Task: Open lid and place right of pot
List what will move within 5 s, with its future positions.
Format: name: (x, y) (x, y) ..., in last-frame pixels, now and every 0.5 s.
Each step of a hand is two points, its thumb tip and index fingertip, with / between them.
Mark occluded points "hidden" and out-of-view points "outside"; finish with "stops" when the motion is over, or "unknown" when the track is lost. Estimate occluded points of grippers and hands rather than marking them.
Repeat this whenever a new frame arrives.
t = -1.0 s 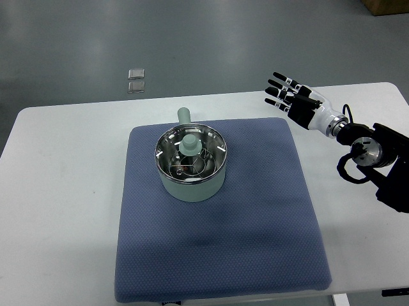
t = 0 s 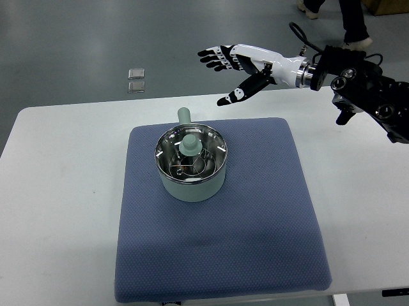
glass lid with green knob: (191, 152) (191, 152) (191, 152) (191, 152) (191, 152) (192, 151) (193, 150) (194, 150) (192, 148) (193, 146) (208, 127)
white and black robot hand: (218, 103)/(198, 54) (212, 138)/(159, 119) (208, 148)/(158, 135) (202, 147)/(166, 139) (198, 146)/(173, 143) (198, 144)/(177, 141) (199, 142)/(181, 140) (201, 142)/(183, 140) (199, 139)/(182, 137) (201, 136)/(183, 135) (215, 115)/(197, 114)

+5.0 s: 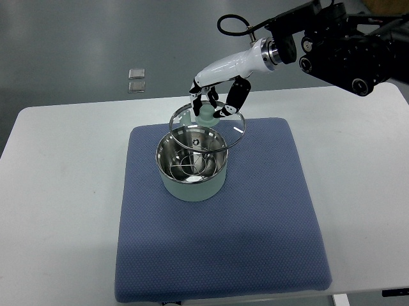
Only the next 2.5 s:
glass lid with green knob: (208, 127) (263, 129) (273, 154) (269, 166) stops
white and black robot hand: (215, 115)/(197, 114) (270, 119)/(253, 116) (279, 146)/(264, 142) (270, 140)/(239, 99) (268, 92)/(268, 50) (284, 102)/(268, 79)

